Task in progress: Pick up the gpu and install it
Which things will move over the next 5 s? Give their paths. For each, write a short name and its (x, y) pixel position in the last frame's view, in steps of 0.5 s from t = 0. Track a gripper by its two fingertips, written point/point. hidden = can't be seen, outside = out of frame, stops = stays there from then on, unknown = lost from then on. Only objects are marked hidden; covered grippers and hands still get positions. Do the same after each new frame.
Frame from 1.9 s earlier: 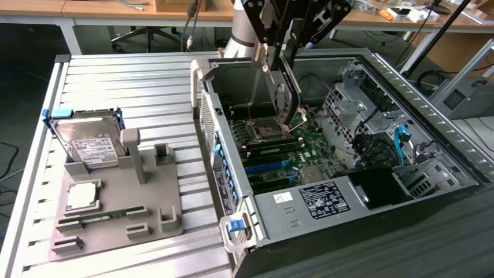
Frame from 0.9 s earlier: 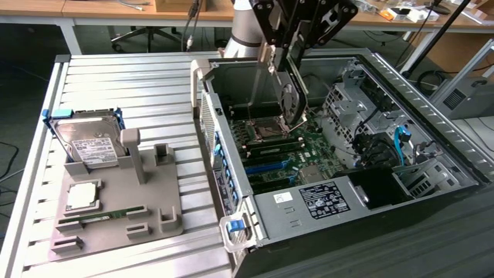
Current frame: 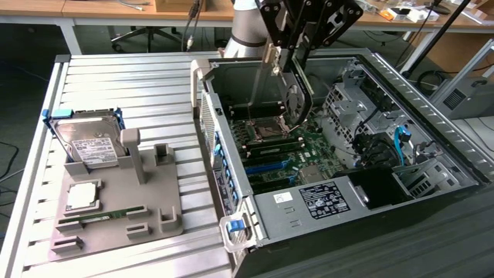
graphics card with black fan: (292, 87) (294, 87) (296, 87) (298, 87) (299, 87) (300, 88) (301, 89) (303, 90) (304, 91) (306, 92) (309, 94)
gripper: (296, 67)/(285, 67) (299, 68)/(288, 68) (300, 68)/(290, 68) (302, 68)/(291, 69) (303, 69)/(293, 69) (305, 69)/(294, 70) (306, 70)/(296, 70) (307, 71)/(297, 71) (309, 71)/(299, 71) (311, 72)/(301, 72) (314, 76)/(304, 76)

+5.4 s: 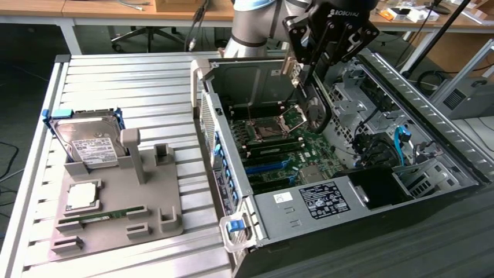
graphics card with black fan: (311, 97) (313, 99) (317, 100) (321, 98) (325, 96) (329, 95) (333, 93) stops
gripper: (315, 80)/(305, 80) (317, 83)/(307, 84) (321, 85)/(311, 86) (325, 85)/(316, 86) (329, 84)/(320, 84) (332, 82)/(324, 83) (337, 81)/(328, 81) (337, 83)/(329, 83) stops

